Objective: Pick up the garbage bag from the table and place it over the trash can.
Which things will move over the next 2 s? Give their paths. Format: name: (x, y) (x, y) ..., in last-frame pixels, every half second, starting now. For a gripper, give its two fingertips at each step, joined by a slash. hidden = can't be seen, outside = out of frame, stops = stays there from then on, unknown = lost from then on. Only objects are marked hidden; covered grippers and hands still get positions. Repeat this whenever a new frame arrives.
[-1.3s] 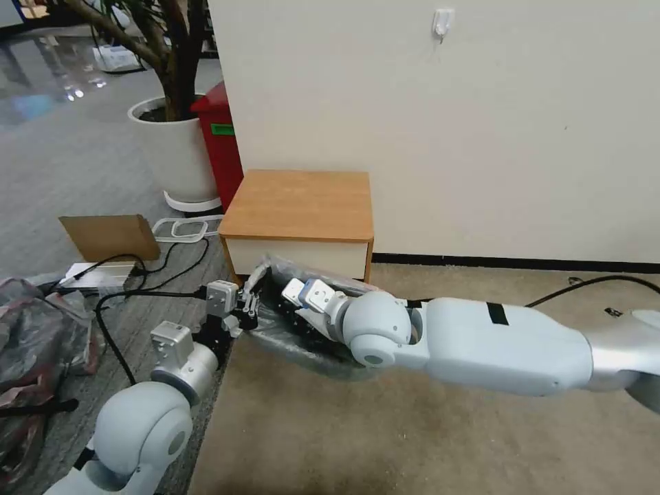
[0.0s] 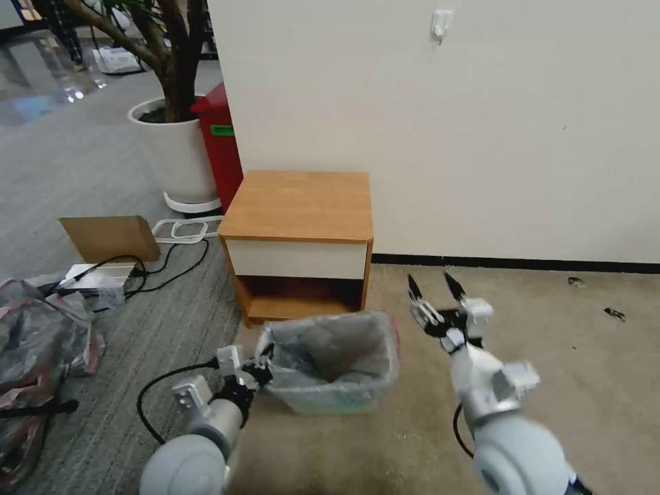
gray plastic garbage bag: (327, 358) (348, 402) stops
green trash can: (328, 364) (349, 407) stops
robot's left gripper: (271, 348)/(273, 347) (289, 382)/(292, 382) (282, 386)/(299, 385) (223, 331)/(267, 331) (157, 326)/(211, 334)
robot's right gripper: (448, 278)/(412, 280) (498, 302)/(446, 299) (503, 309)/(451, 306) (498, 319)/(448, 316) (497, 327)/(448, 325)

